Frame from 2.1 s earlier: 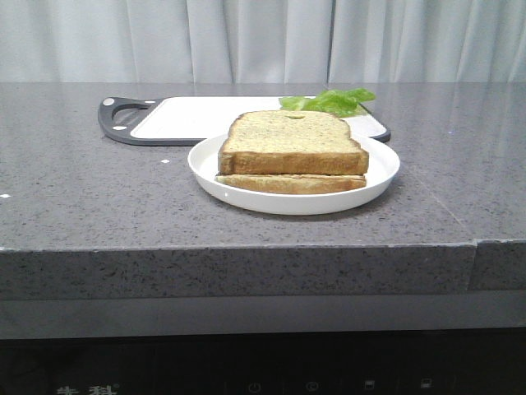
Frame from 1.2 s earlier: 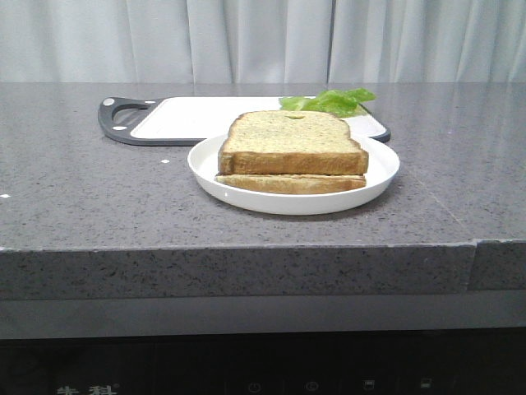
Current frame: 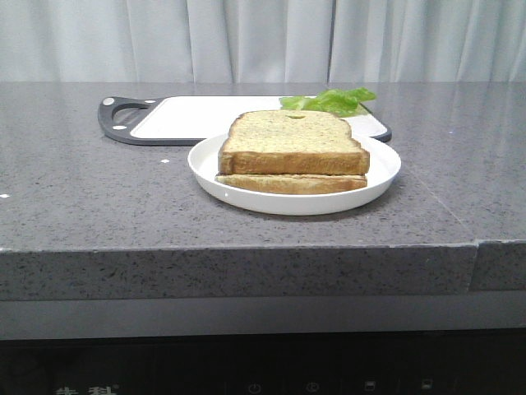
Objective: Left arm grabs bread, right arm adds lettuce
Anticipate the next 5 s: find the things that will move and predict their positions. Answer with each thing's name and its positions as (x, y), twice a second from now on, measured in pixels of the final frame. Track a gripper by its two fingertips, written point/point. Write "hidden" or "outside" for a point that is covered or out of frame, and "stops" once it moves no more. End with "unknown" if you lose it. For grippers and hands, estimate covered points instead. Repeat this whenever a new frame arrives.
thick bread slice: (293, 143) (293, 143) (293, 143) (294, 143) (298, 142) (288, 111) (189, 49) (50, 17) (14, 13) (17, 9) (21, 5)
green lettuce leaf: (329, 105) (329, 105) (329, 105) (329, 105) (329, 105) (329, 105) (329, 105) (329, 105) (329, 95) (329, 74) (329, 53)
left gripper: outside outside outside (211, 137)/(291, 132) (236, 146)/(285, 143) (238, 104)/(259, 98) (222, 51)/(242, 44) outside outside outside outside
right gripper: outside outside outside outside outside outside outside outside (447, 31)/(501, 15) (411, 37)/(448, 25) (375, 42)/(395, 35)

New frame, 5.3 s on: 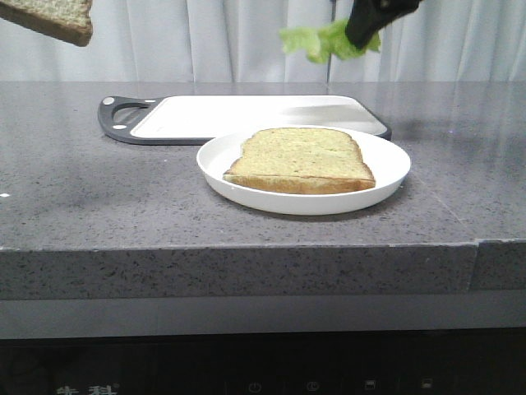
thick bread slice: (23, 3) (24, 3) (24, 3) (58, 5) (139, 10) (220, 16) (300, 66) (311, 105) (302, 118) stops
green lettuce leaf: (330, 41) (318, 78) (306, 115) (299, 137) (299, 137) (299, 137) (299, 137) (299, 141) stops
left gripper: outside outside outside outside outside outside (251, 63)/(275, 51) (245, 94)/(271, 79) (212, 72)/(259, 40) outside outside
right gripper: (355, 45)/(365, 40) (340, 78)/(356, 71) (325, 110)/(347, 101) (316, 129)/(342, 119) outside outside outside outside outside outside outside

